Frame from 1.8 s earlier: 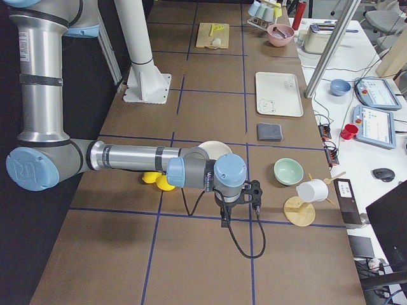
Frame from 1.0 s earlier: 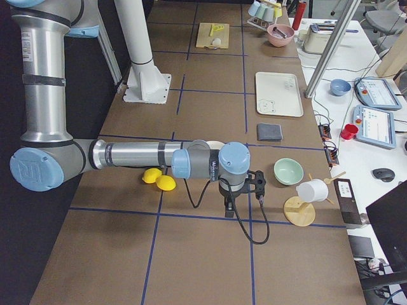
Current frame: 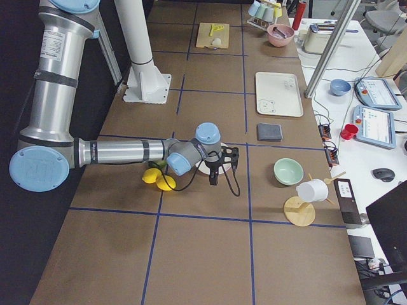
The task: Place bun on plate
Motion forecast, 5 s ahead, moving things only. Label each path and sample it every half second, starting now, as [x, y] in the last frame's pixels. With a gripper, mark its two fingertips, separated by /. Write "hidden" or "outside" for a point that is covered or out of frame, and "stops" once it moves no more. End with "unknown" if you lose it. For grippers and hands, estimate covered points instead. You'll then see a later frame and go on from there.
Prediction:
round cream plate: [214, 158] [214, 158] [214, 158] [215, 156] [215, 150] [216, 145] [224, 114] [226, 96] [223, 92] [219, 88] [219, 88]
robot's right gripper: [218, 165]/[216, 182] [211, 165]/[209, 182] [210, 166]/[208, 181] [210, 169]/[209, 180] [209, 173]/[209, 175] [213, 159]/[213, 160] [225, 127]/[225, 127] [223, 101]/[223, 102] [217, 95]/[217, 96] [215, 97]/[215, 98] [218, 94]/[217, 100]

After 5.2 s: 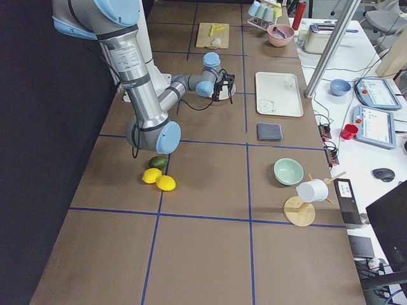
robot's left gripper: outside outside [227, 10]/[227, 16] [225, 29]/[225, 35] [219, 37]/[220, 44] [216, 37]/[217, 44] [215, 37]/[216, 44] [216, 38]/[216, 44] [216, 40]/[216, 44] [216, 41]/[216, 42] [214, 38]/[214, 38]
robot's right gripper: [221, 91]/[218, 101] [225, 88]/[222, 100] [234, 95]/[235, 107] [239, 116]/[242, 131] [236, 130]/[240, 147] [235, 132]/[240, 149] stops

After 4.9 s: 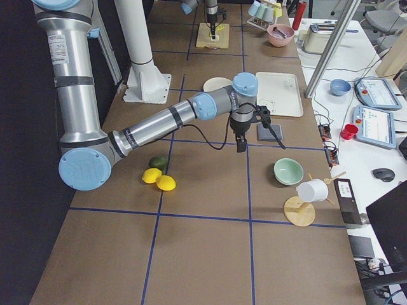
small white bun: [214, 37] [219, 40] [221, 49] [219, 70] [218, 85] stops
robot's left gripper: [214, 38]/[214, 39] [217, 36]/[217, 37] [220, 49]/[220, 50] [218, 72]/[218, 73] [217, 85]/[218, 87] [217, 86]/[217, 89] [216, 83]/[218, 91] [222, 73]/[223, 82] [233, 44]/[232, 52] [241, 18]/[238, 25] outside/[237, 4]
robot's right gripper: [236, 134]/[240, 151] [233, 146]/[236, 165] [215, 170]/[218, 190] [211, 176]/[212, 197] [211, 176]/[212, 197] [211, 176]/[212, 197] [212, 176]/[213, 197] [212, 178]/[213, 199] [213, 180]/[215, 202] [217, 182]/[219, 204] [219, 185]/[220, 208]

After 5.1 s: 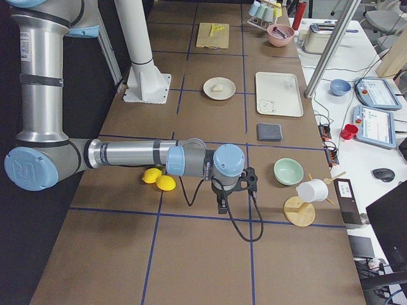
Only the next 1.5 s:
robot's left gripper: outside/[237, 2] outside outside outside

